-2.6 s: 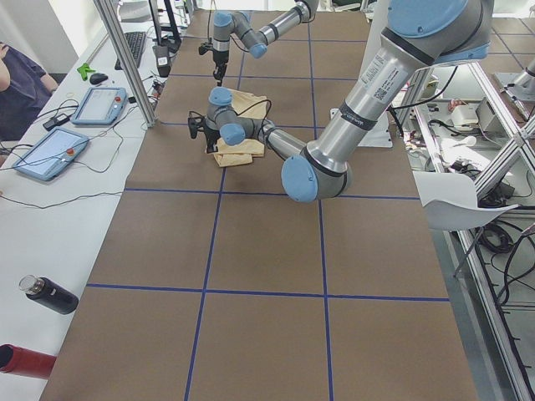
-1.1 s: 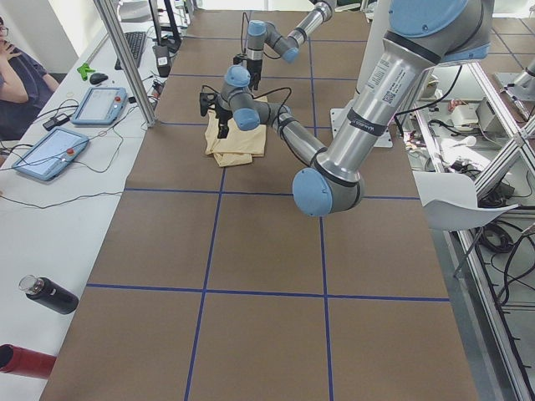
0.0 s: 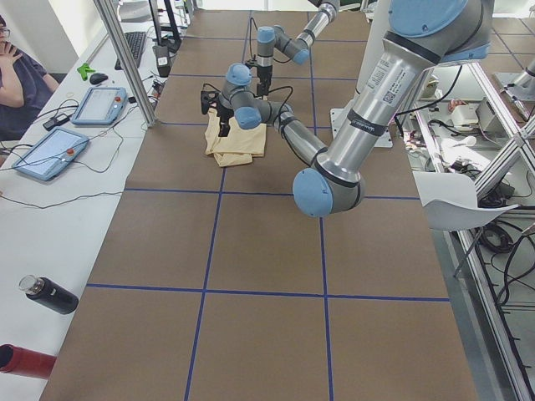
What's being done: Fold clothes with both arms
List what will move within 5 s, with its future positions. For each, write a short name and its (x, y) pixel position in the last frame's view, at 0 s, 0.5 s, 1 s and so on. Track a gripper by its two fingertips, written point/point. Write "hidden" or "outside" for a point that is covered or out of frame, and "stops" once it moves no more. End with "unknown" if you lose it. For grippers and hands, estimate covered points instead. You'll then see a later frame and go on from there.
pale yellow shirt: (237, 126) (237, 126) (237, 126) (237, 126) (249, 119) (262, 112) (277, 108) (284, 106) stops
robot's left gripper: (220, 136)/(219, 118) (221, 136)/(219, 118) (221, 136)/(219, 118) (221, 136)/(220, 118) (221, 135)/(220, 116) (222, 136)/(220, 118) (222, 138)/(220, 120) (231, 136)/(229, 118) (269, 126)/(263, 109) (292, 134)/(283, 119) (293, 136)/(285, 123)
robot's right gripper: (262, 102)/(267, 96) (264, 104)/(269, 97) (265, 103)/(267, 100) (265, 100)/(265, 100) (275, 91)/(275, 91) (298, 82)/(298, 82) (321, 82)/(321, 81) (319, 82)/(321, 79) (285, 70)/(290, 66) (269, 66)/(273, 62) (267, 67)/(271, 63)

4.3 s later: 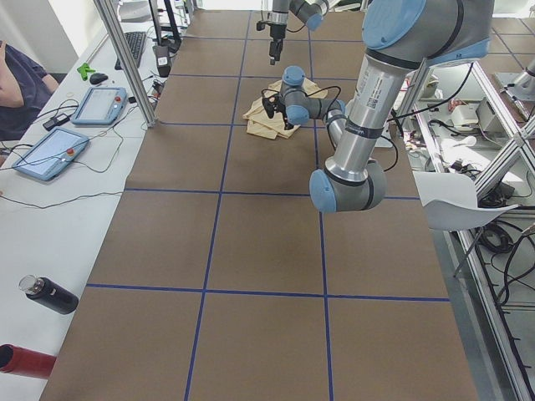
pale yellow shirt: (284, 106) (284, 106) (284, 106) (284, 106) (283, 107) (278, 108) (274, 110) (267, 114) (260, 119) (257, 121) (257, 121)
robot's left gripper: (285, 129)/(278, 113) (294, 137)/(285, 123) (292, 136)/(284, 124) (291, 137)/(284, 127) (290, 137)/(285, 130) (286, 134)/(286, 134) (268, 131)/(268, 131) (238, 131)/(238, 131) (217, 131)/(217, 131) (213, 132)/(210, 122) (221, 135)/(218, 117)
robot's right gripper: (273, 66)/(278, 62) (268, 67)/(271, 63) (267, 67)/(271, 63) (268, 68)/(271, 64) (268, 68)/(271, 64) (268, 68)/(271, 64) (268, 68)/(272, 64) (268, 69)/(272, 64) (267, 68)/(271, 64) (269, 71)/(272, 67) (277, 86)/(277, 79)

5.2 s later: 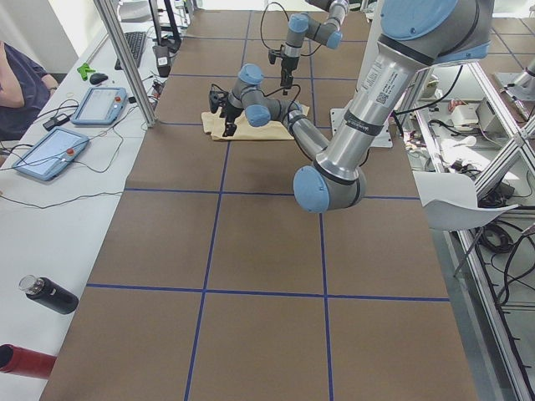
robot's right gripper: (284, 95)/(282, 86) (292, 102)/(287, 94) (295, 105)/(290, 99) (296, 105)/(293, 101) (296, 105)/(294, 102) (295, 103)/(295, 103) (298, 102)/(298, 101) (298, 97)/(298, 97) (292, 95)/(291, 89) (276, 97)/(275, 88) (269, 100)/(267, 90)

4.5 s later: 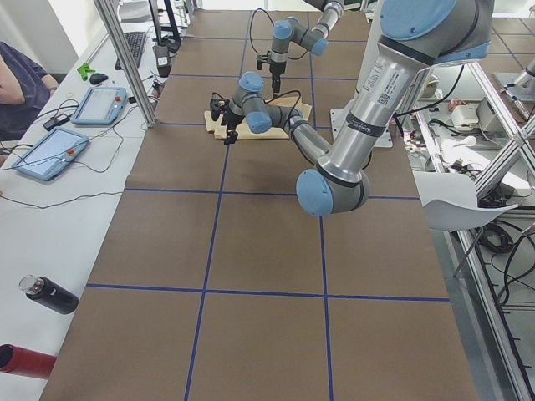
robot's right gripper: (275, 98)/(274, 88) (269, 101)/(267, 90) (268, 103)/(266, 92) (268, 105)/(266, 94) (267, 103)/(265, 92) (264, 96)/(262, 85) (255, 93)/(253, 83) (243, 101)/(241, 90) (246, 107)/(244, 96) (247, 106)/(245, 95) (247, 101)/(246, 91)

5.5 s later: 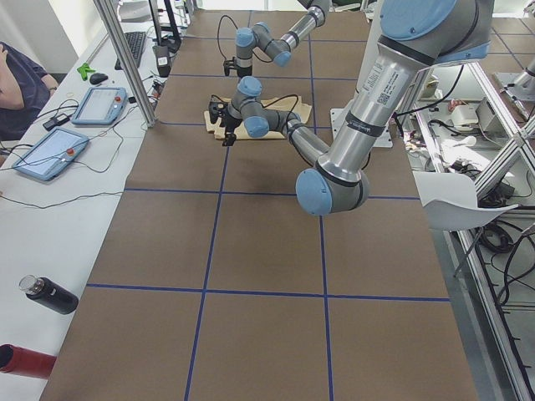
robot's left gripper: (224, 145)/(222, 128) (223, 145)/(221, 127) (224, 143)/(222, 125) (225, 143)/(224, 125) (225, 141)/(224, 123) (225, 142)/(223, 124) (225, 141)/(224, 123) (225, 139)/(224, 121) (251, 126)/(247, 107) (292, 124)/(284, 107) (302, 133)/(294, 117)
robot's right gripper: (246, 99)/(245, 89) (244, 96)/(243, 86) (248, 92)/(248, 83) (241, 99)/(241, 89) (235, 103)/(233, 92) (232, 104)/(230, 93) (229, 96)/(226, 84) (230, 89)/(227, 79) (246, 78)/(246, 71) (263, 71)/(264, 66) (268, 73)/(270, 68)

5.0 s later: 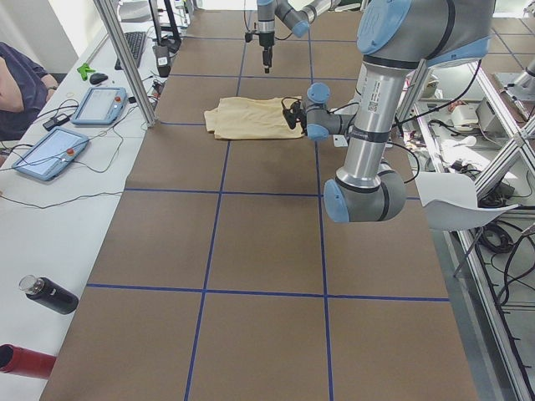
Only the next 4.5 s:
robot's left gripper: (302, 132)/(294, 116) (304, 137)/(295, 122) (304, 137)/(296, 122) (303, 137)/(296, 125) (301, 132)/(299, 129) (300, 128)/(299, 128) (302, 118)/(302, 117) stops
robot's right gripper: (268, 73)/(270, 68) (268, 74)/(270, 68) (268, 74)/(271, 68) (268, 74)/(271, 68) (268, 74)/(271, 68) (269, 74)/(271, 68) (278, 85)/(284, 79) (295, 101)/(303, 94) (302, 107)/(309, 98) (300, 109)/(308, 100)

